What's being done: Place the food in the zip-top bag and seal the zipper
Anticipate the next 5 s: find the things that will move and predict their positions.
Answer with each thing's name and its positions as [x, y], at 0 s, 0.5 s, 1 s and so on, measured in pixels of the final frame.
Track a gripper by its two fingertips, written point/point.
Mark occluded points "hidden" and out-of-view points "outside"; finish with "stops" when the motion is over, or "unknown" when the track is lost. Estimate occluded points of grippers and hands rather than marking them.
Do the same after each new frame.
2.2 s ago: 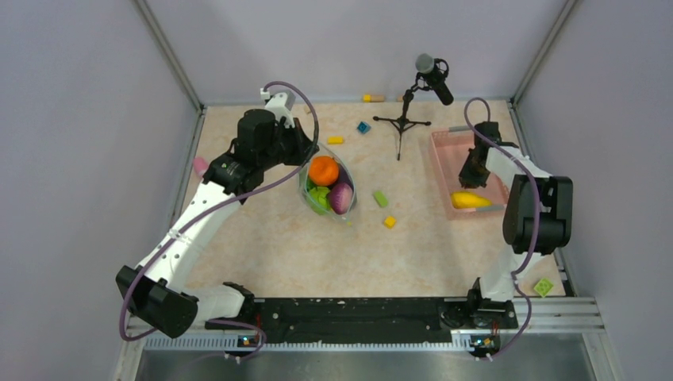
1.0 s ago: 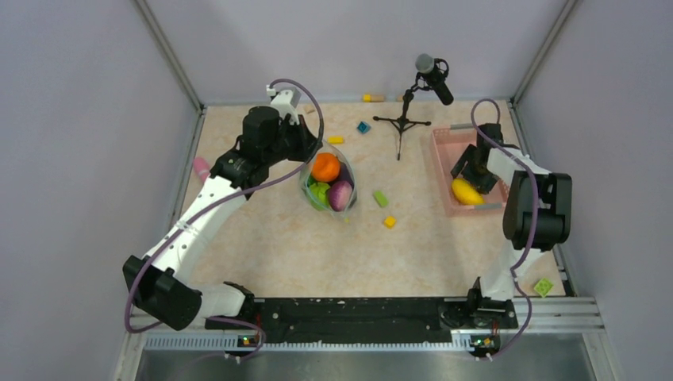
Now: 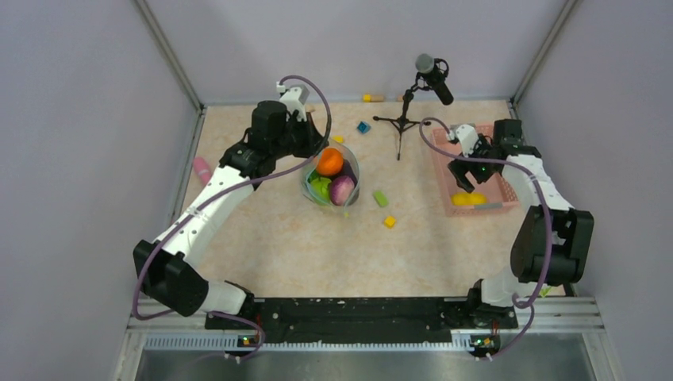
yellow mango: [469, 199] [481, 199] [487, 202] [487, 202] [492, 202] [498, 201] [496, 189] [449, 160] [361, 153] [329, 165] [316, 171]
orange fruit: [329, 161] [327, 163] [329, 165] [331, 166] [333, 166] [333, 164] [330, 165] [324, 167] [321, 169] [317, 170] [306, 170]
green toy fruit: [321, 186] [321, 190] [321, 192] [324, 193] [325, 192] [325, 190] [322, 191] [318, 194] [321, 197] stops
robot's left gripper: [327, 143]/[327, 143] [324, 142]/[324, 142] [325, 144]/[325, 144] [330, 145]/[330, 145] [331, 144]/[331, 144] [334, 143]/[334, 143] [332, 142]/[332, 142] [316, 140]/[316, 140] [314, 144]/[314, 144] [315, 145]/[315, 145] [310, 148]/[310, 148]
robot's right gripper: [459, 185]/[476, 166] [456, 205]/[468, 187] [464, 186]/[481, 166] [471, 194]/[493, 176] [475, 213]/[494, 194] [480, 204]/[496, 188] [482, 199]/[492, 189] [457, 142]/[471, 135] [348, 151]/[352, 138] [323, 153]/[330, 143] [307, 157]/[317, 152]

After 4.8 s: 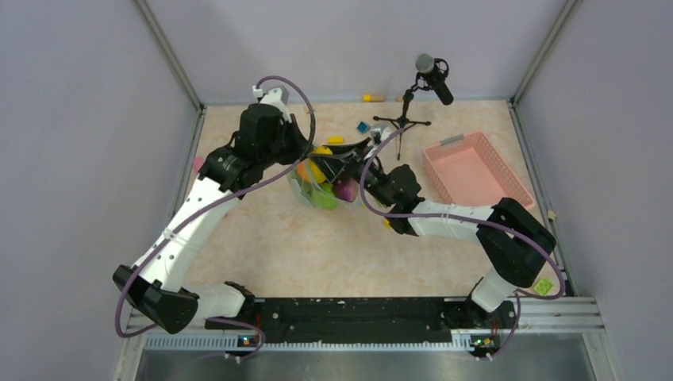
yellow mango: [320, 165] [313, 174] [313, 176] [312, 177] [313, 177] [314, 177] [316, 186] [318, 196] [321, 207] stops
clear zip-top bag: [323, 180] [318, 180] [320, 182] [321, 182] [320, 183] [320, 183] [325, 189] [332, 196] [339, 203] stops
orange fruit: [309, 170] [306, 170] [309, 167] [309, 165] [308, 166] [307, 166] [312, 175] [318, 186] [325, 196] stops
green toy fruit: [325, 197] [326, 198] [324, 202] [321, 204] [320, 205] [319, 205] [329, 209] [341, 215] [353, 220] stops
dark purple eggplant: [340, 176] [333, 175] [333, 177] [332, 179] [332, 180] [331, 180] [340, 185] [350, 190] [360, 195] stops
robot's left gripper: [311, 147]/[311, 147] [311, 152]/[311, 152] [309, 149]/[309, 149] [310, 149]/[310, 149] [307, 148]/[307, 148] [305, 149]/[305, 149] [305, 150]/[305, 150] [291, 147]/[291, 147] [277, 172]/[289, 169] [318, 156]/[341, 172] [370, 176]/[368, 207]
robot's right gripper: [312, 154]/[321, 147] [305, 163]/[318, 158] [299, 169]/[319, 157] [303, 170]/[326, 149] [352, 223]/[369, 196] [350, 216]/[359, 198] [347, 216]/[350, 209] [354, 202]/[355, 201] [367, 198]/[368, 198] [370, 197]/[371, 196] [372, 194]/[372, 193]

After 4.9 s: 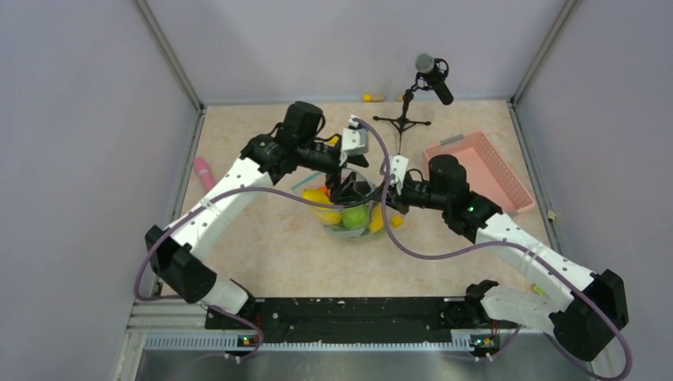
yellow mango: [322, 206] [325, 207] [327, 211] [328, 212] [329, 214] [331, 220] [331, 219] [332, 217] [332, 218] [328, 216] [320, 209]
clear zip-top bag: [340, 204] [345, 205] [348, 208] [349, 209] [350, 210] [351, 213] [351, 211] [351, 210] [351, 210] [349, 209] [341, 200]
orange fruit: [325, 197] [327, 198] [330, 201] [331, 202] [333, 203] [335, 207] [335, 207] [335, 206] [335, 206] [332, 205] [322, 198]
dark purple eggplant: [360, 192] [365, 194] [366, 197] [367, 198] [369, 200] [370, 203] [371, 202] [371, 201] [371, 201] [369, 199] [362, 189]
yellow toy vegetable: [375, 218] [381, 215] [386, 216] [387, 216] [388, 217] [389, 220] [389, 219] [389, 218] [390, 218] [387, 214] [381, 201]
robot's left gripper: [367, 167]/[367, 198] [371, 183]/[370, 208] [371, 195]/[371, 195] [373, 196]/[373, 196] [373, 198]/[373, 198] [375, 188]/[376, 207] [385, 188]/[385, 196] [385, 191]/[385, 192] [377, 191]/[377, 192] [382, 192]/[382, 192] [377, 187]/[377, 187]
robot's right gripper: [371, 194]/[372, 194] [375, 190]/[376, 190] [380, 196]/[383, 186] [384, 203]/[388, 188] [384, 197]/[385, 189] [383, 197]/[383, 197] [381, 195]/[381, 195] [382, 194]/[382, 193] [389, 185]/[389, 185] [379, 206]/[383, 188] [373, 190]/[373, 190]

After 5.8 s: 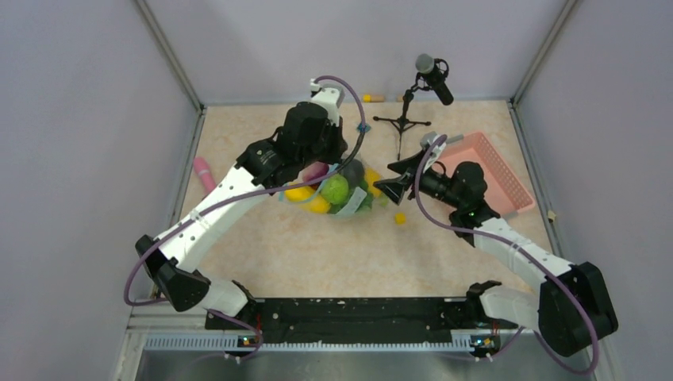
yellow mango: [306, 197] [331, 198] [354, 202] [373, 213] [393, 222] [414, 197] [412, 188] [412, 186] [413, 185] [419, 178] [414, 179]
clear zip-top bag: [330, 187] [327, 187] [337, 193] [355, 208] [373, 222] [397, 205] [397, 198] [397, 197] [396, 195] [392, 191] [389, 196]
orange fruit: [306, 186] [316, 200] [338, 210] [365, 224] [391, 237] [414, 210] [416, 201] [415, 199] [415, 197] [414, 186] [413, 189]
purple onion: [316, 174] [316, 183] [330, 198] [350, 222] [371, 245] [403, 221] [401, 210] [401, 207] [400, 206] [400, 196] [399, 196]
green toy fruit: [334, 189] [331, 175] [339, 177] [354, 197] [369, 216] [385, 197] [382, 188] [381, 186] [382, 184] [381, 179] [378, 184]
dark purple eggplant: [351, 174] [318, 186] [315, 199] [332, 217] [348, 234] [376, 217] [377, 212] [378, 210] [378, 209] stops
yellow toy vegetable: [372, 181] hidden hidden hidden [344, 225] [359, 211] stops
robot's left gripper: [344, 146]/[344, 146] [312, 135]/[312, 135] [305, 145]/[305, 145] [305, 165]/[316, 163] [320, 173]/[346, 186] [335, 189]/[345, 213] [356, 188]/[364, 213] [363, 182]/[371, 202] [370, 192]/[370, 192] [361, 188]/[361, 188] [360, 189]/[360, 189]
robot's right gripper: [374, 182]/[386, 166] [339, 184]/[358, 165] [338, 168]/[338, 168] [345, 188]/[345, 188] [374, 189]/[374, 189] [382, 180]/[382, 180] [377, 170]/[377, 170] [376, 170]/[376, 170] [376, 170]/[377, 169] [378, 177]/[385, 157] [359, 193]/[357, 178]

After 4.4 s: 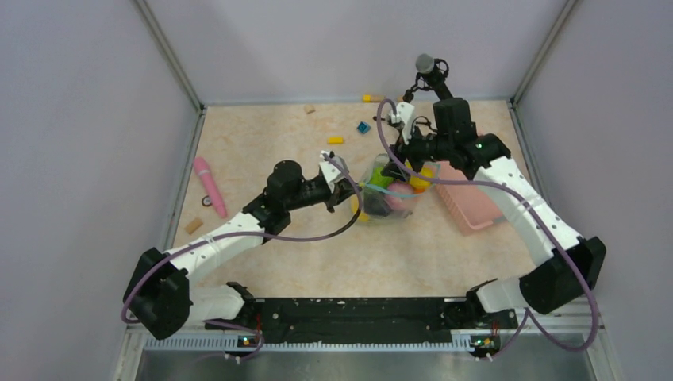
yellow mango: [420, 178] [414, 179] [414, 179] [413, 177] [420, 178] [426, 181] [421, 188] [410, 185] [393, 183] [381, 177] [378, 177]
clear zip-top bag: [392, 190] [389, 196] [389, 196] [388, 197] [391, 197] [394, 197] [387, 205] [380, 207] [367, 205] [359, 200] [359, 201]
pink plastic basket: [478, 181] [478, 181] [478, 181] [478, 181] [488, 181] [500, 180] [508, 180] stops
orange fruit: [414, 185] [413, 189] [413, 189] [413, 190] [415, 193] [417, 195] [406, 206] [398, 205] [385, 198] [378, 194] [377, 196]
purple onion: [400, 196] [400, 196] [399, 196] [394, 195] [397, 192] [401, 192] [393, 199] [384, 199] [371, 193] [363, 186] [362, 190]
green toy fruit: [382, 178] [379, 184] [377, 184] [375, 187] [378, 187] [381, 187] [376, 192] [367, 194] [355, 191] [346, 189] [347, 190]
dark purple eggplant: [376, 203] [380, 205] [378, 204] [376, 204] [380, 205] [382, 207] [375, 213] [369, 215] [360, 211] [354, 209] [353, 213]
yellow toy vegetable: [360, 208] [361, 212] [362, 212] [360, 213] [360, 212] [360, 211] [352, 219] [346, 221] [336, 221] [330, 219] [331, 224]
small green block: hidden hidden hidden hidden hidden hidden [330, 214] [320, 221] [317, 220] [310, 222] [300, 223]
robot's left gripper: [361, 188]/[361, 188] [360, 189]/[360, 189] [360, 189]/[360, 189] [354, 185]/[354, 185] [341, 184]/[341, 184] [318, 177]/[325, 181] [356, 163]/[367, 192] [373, 190]/[373, 190] [351, 186]/[351, 186] [339, 181]/[339, 181] [345, 184]/[345, 184]
robot's right gripper: [380, 172]/[389, 156] [360, 193]/[358, 176] [356, 187]/[356, 187] [366, 180]/[366, 179] [388, 172]/[388, 171] [428, 166]/[429, 166] [383, 187]/[383, 187] [378, 185]/[378, 185] [386, 176]/[386, 175] [442, 159]/[442, 159] [439, 158]/[445, 149]

